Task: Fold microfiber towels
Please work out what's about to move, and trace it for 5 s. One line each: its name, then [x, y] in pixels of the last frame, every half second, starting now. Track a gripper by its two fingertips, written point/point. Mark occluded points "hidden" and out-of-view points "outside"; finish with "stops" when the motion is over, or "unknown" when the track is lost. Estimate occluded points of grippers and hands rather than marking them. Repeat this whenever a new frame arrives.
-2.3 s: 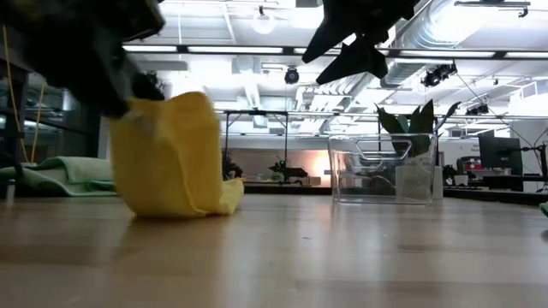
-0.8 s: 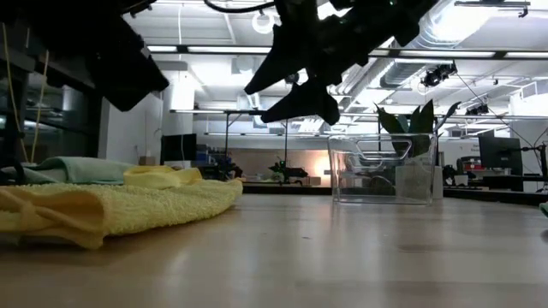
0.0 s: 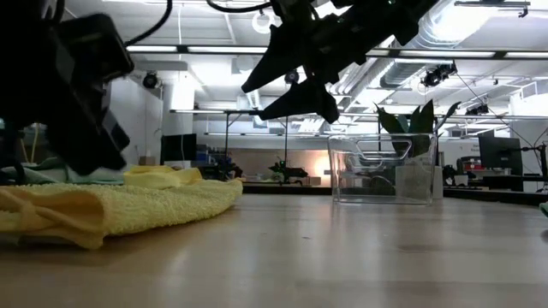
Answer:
yellow microfiber towel: [116, 211] [111, 213] [107, 214] [107, 214] [109, 213] [129, 187] [150, 164] [163, 158] [168, 161] stops
robot's left gripper: [118, 149]/[93, 119] [69, 193]/[26, 172] outside outside [6, 206]/outside [23, 164]/[20, 165] [129, 81]/[129, 81] [144, 85]/[144, 85] [171, 93]/[171, 93] [179, 96]/[179, 96] [178, 96]/[178, 96]
robot's right gripper: [244, 92]/[259, 117] [244, 92]/[259, 117] [244, 92]/[260, 117] [249, 100]/[265, 124] [250, 101]/[266, 125] [250, 98]/[266, 124] [264, 43]/[266, 82] [252, 95]/[260, 120] [221, 122]/[242, 142] [204, 116]/[229, 135] [202, 118]/[226, 139]

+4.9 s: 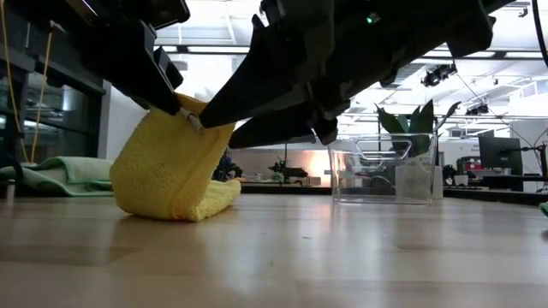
yellow microfiber towel: [170, 162] [170, 162] [168, 160] [170, 128] [177, 127] [188, 147] [199, 168] [197, 177] [196, 187] [193, 189] [190, 189]
robot's left gripper: [178, 96]/[178, 96] [179, 96]/[179, 96] [174, 94]/[174, 94] [154, 16]/[154, 16] [150, 17]/[150, 17] [156, 74]/[156, 74] [165, 122]/[165, 122] [167, 130]/[167, 130] [163, 157]/[163, 157] [163, 158]/[163, 158] [166, 158]/[173, 161]
robot's right gripper: [203, 122]/[227, 142] [207, 123]/[221, 136] [203, 120]/[204, 121] [229, 61]/[229, 61] [221, 54]/[221, 54] [218, 99]/[218, 99] [220, 129]/[220, 129] [222, 133]/[222, 133] [226, 137]/[226, 137] stops

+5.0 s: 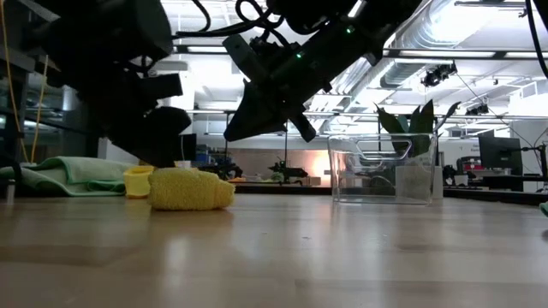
yellow microfiber towel: [190, 189] [190, 189] [190, 189] [199, 189] [214, 190] [214, 191] [214, 186] [210, 177] [213, 161] [225, 113] [235, 75]
robot's left gripper: [166, 158]/[173, 161] [149, 124]/[161, 126] [130, 137]/[151, 112] [130, 165]/[158, 141] [160, 202]/[189, 180] [184, 196]/[197, 186] [194, 182]/[195, 182] [203, 146]/[203, 146] [211, 135]/[211, 135] [218, 82]/[218, 82] [233, 37]/[233, 37]
robot's right gripper: [226, 137]/[227, 138] [223, 134]/[231, 139] [297, 138]/[309, 148] [302, 138]/[320, 154] [298, 135]/[315, 152] [292, 131]/[310, 148] [291, 127]/[308, 145] [288, 73]/[302, 96] [291, 59]/[304, 83] [344, 92]/[361, 103] [340, 145]/[355, 152]

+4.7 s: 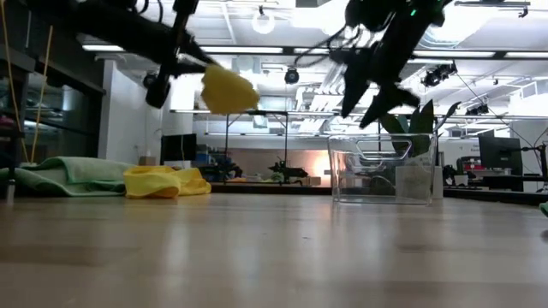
yellow microfiber towel: [229, 90] [239, 66] [239, 61] [244, 49] [257, 14] [253, 1] [256, 0] [263, 1] [270, 1] [327, 35] [363, 93]
robot's left gripper: [225, 60]/[225, 60] [233, 37]/[233, 37] [233, 36]/[233, 36] [241, 19]/[241, 19] outside outside outside outside outside outside outside
robot's right gripper: [342, 122]/[359, 131] [337, 142]/[349, 149] [331, 129]/[342, 137] [323, 51]/[330, 63] outside/[304, 11] outside outside outside outside outside [381, 89]/[381, 89]

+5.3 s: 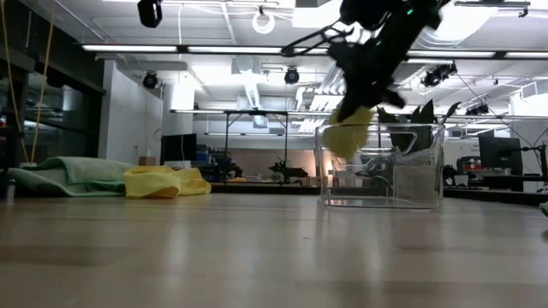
yellow microfiber towel: [348, 130] [350, 162] [355, 165] [336, 172] [327, 171] [372, 169] [366, 144] [341, 157] [346, 170] [355, 176] [367, 177]
clear plastic bin: [379, 166] [379, 166] [371, 166] [345, 166] [304, 165] [344, 166] [378, 166] [378, 166] [384, 166] [392, 166] [406, 166]
robot's right gripper: [340, 125]/[340, 125] [349, 164]/[349, 164] [352, 149]/[352, 149] [328, 162]/[328, 162] [323, 160]/[323, 160] [373, 157]/[373, 157] [364, 132]/[364, 132] [332, 147]/[332, 147] [332, 159]/[332, 159] [339, 158]/[356, 171] [363, 148]/[382, 159]

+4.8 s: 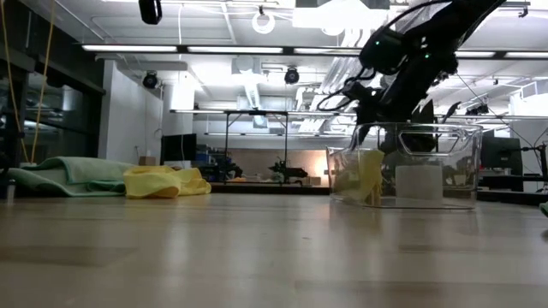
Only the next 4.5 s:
yellow microfiber towel: [367, 177] [367, 177] [381, 183] [390, 187] [389, 187] [388, 187] [382, 186] [377, 186] stops
robot's left gripper: outside outside outside outside outside outside outside outside outside [166, 42]/[164, 32]
robot's right gripper: [352, 151]/[370, 163] [359, 129]/[374, 140] [353, 163]/[353, 163] [390, 176]/[390, 176] [400, 154]/[400, 154] [418, 182]/[418, 182] [390, 188]/[390, 188] [393, 168]/[393, 168] [338, 72]/[338, 72] outside

